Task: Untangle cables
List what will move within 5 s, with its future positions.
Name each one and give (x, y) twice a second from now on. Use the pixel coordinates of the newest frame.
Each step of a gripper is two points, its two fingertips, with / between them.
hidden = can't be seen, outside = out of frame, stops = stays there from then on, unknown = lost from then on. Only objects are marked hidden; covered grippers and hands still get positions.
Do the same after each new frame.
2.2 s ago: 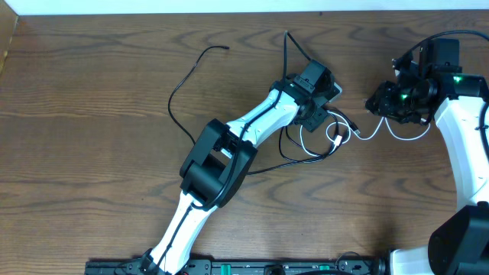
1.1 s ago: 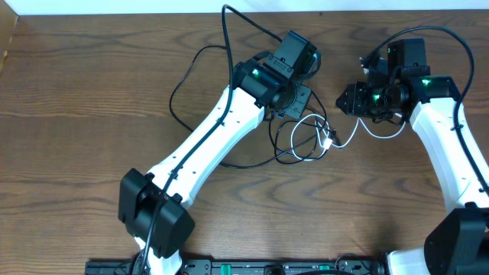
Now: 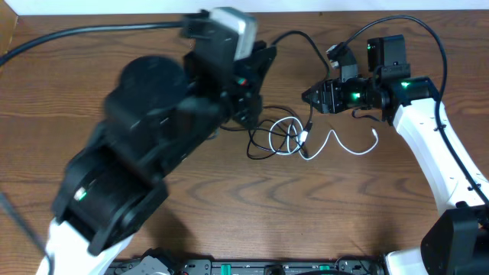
long black cable: (256, 92) (283, 84) (290, 95) (285, 96) (290, 99) (295, 99) (323, 99) (352, 99) (388, 68) (432, 60) (454, 66)
white cable: (313, 139) (306, 149) (306, 152) (305, 152) (300, 153) (300, 153) (303, 151) (305, 150) (308, 148) stops
robot's left gripper: (267, 46)/(270, 47) outside/(233, 1) outside outside outside outside (205, 5)/(211, 5) (221, 48)/(250, 52) (245, 69)/(270, 76) (269, 91)/(290, 99) (261, 88)/(283, 95)
robot's right gripper: (303, 96)/(318, 92) (328, 88)/(340, 83) (308, 108)/(310, 90) (322, 101)/(324, 82) (322, 99)/(327, 83) (326, 102)/(329, 86) (301, 85)/(301, 85) (371, 13)/(371, 13) outside outside outside

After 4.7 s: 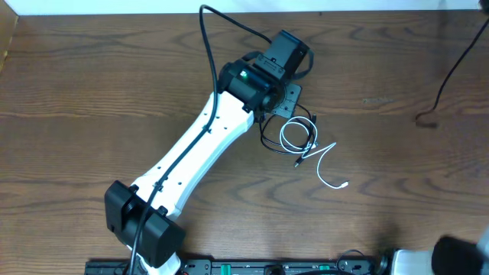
long black cable: (451, 69) (456, 65) (478, 44) (478, 48) (472, 55) (463, 55) (455, 55) (454, 60) (454, 64) stops
white cable: (309, 147) (309, 147) (309, 147) (309, 147) (309, 147) (309, 147) (309, 147) (309, 147) (309, 147) (308, 144) (306, 135)
robot's left gripper: (267, 92)/(288, 99) (262, 87)/(283, 94) (262, 86)/(284, 93) (262, 86)/(284, 93) (262, 86)/(284, 93) (262, 86)/(284, 93) (263, 85)/(285, 92) (262, 85)/(285, 92) (267, 101)/(291, 109) (305, 133)/(324, 146) (319, 158)/(320, 158)
robot's right gripper: outside outside outside outside outside outside outside outside outside (442, 34)/(469, 54) (435, 37)/(463, 56)

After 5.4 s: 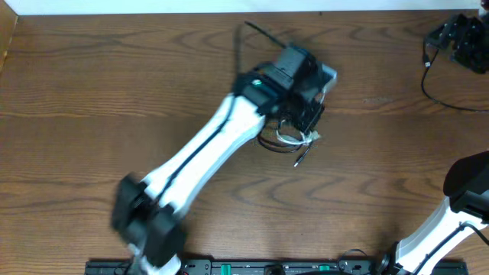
white cable: (304, 128) (304, 89) (287, 67) (253, 83) (235, 92) (256, 87) (235, 100) (269, 100) (258, 100) (241, 110) (232, 106)
coiled black cable: (286, 131) (285, 124) (266, 144) (264, 146) stops
robot's left gripper: (318, 112)/(319, 112) (310, 31)/(312, 33) outside outside outside outside outside outside outside outside outside
robot's right gripper: (424, 37)/(449, 54) (389, 42)/(413, 54) (358, 54)/(375, 57) (323, 70)/(337, 62) (293, 81)/(301, 64) (272, 95)/(266, 75) (242, 92)/(233, 70) (224, 82)/(214, 64) (233, 69)/(228, 59) (236, 69)/(229, 56) (229, 75)/(221, 62)

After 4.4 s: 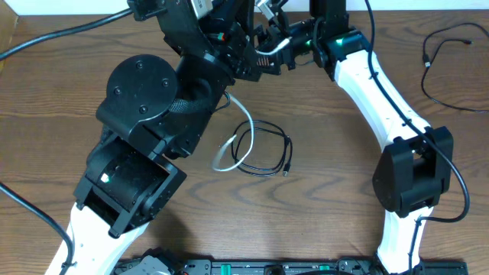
white cable: (243, 111) (234, 107) (225, 102) (235, 101) (237, 102) (245, 92) (267, 73) (370, 57) (431, 95) (447, 115) (458, 128)
robot's left gripper: outside outside outside outside outside outside (198, 22)/(215, 17) (189, 45)/(210, 40) (195, 52)/(216, 47) (207, 56)/(227, 52) (210, 57)/(230, 53)
robot's right gripper: (239, 66)/(233, 54) (229, 75)/(222, 61) (222, 81)/(214, 67) (217, 84)/(208, 69) (210, 82)/(207, 76) (205, 77)/(205, 77) (256, 48)/(256, 48) (373, 10)/(373, 10) (445, 60)/(445, 60) outside outside

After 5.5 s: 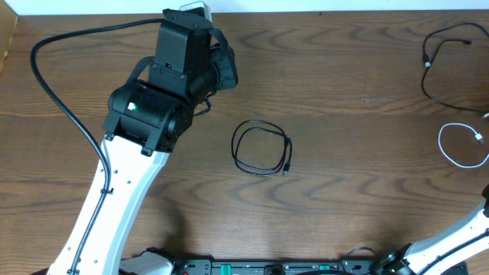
white cable: (468, 140) (463, 129) (461, 125) stops
coiled black cable: (262, 147) (262, 147) (262, 147) (262, 147) (262, 147) (262, 147) (265, 149) (292, 119) (361, 52) hidden hidden
robot's left gripper: (210, 57)/(230, 53) (211, 58)/(230, 54) (207, 77)/(228, 76) (189, 87)/(210, 86) (168, 85)/(188, 80) stops
robot's right gripper: outside (470, 88)/(475, 119) (436, 78)/(446, 104) (322, 90)/(350, 93) (281, 130)/(298, 129) (280, 147)/(292, 147) (289, 147)/(289, 147) (311, 128)/(311, 128) (428, 60)/(428, 60) outside outside

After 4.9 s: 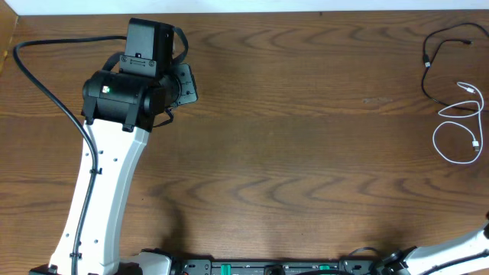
robot's left gripper: (167, 87)/(188, 83) (167, 88)/(188, 83) (160, 91)/(202, 81) (160, 92)/(203, 82) (160, 92)/(203, 82) (160, 92)/(203, 82) (161, 92)/(203, 82) (161, 92)/(203, 82) (161, 92)/(203, 82) (161, 92)/(203, 83) (156, 79)/(199, 70)
robot's right gripper: outside outside (487, 70)/outside (410, 105)/(452, 126) (407, 101)/(448, 120) (372, 83)/(422, 74) (374, 127)/(424, 121) (366, 151)/(410, 149) stops

